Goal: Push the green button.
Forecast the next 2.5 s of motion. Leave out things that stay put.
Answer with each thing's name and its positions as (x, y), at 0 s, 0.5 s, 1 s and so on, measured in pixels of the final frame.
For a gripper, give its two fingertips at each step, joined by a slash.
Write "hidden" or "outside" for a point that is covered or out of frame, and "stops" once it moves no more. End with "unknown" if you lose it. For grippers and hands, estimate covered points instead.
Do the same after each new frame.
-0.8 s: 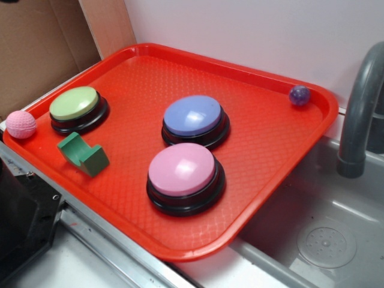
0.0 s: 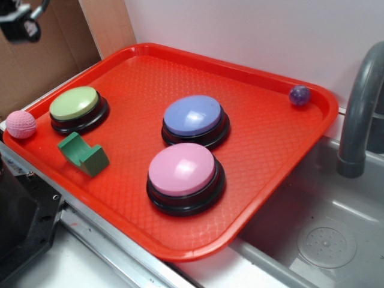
robot's right gripper: outside/(32, 35) (26, 75)/(60, 77) (47, 103)/(77, 107) (49, 106)/(80, 112) (24, 70)/(54, 73) outside/(25, 41)

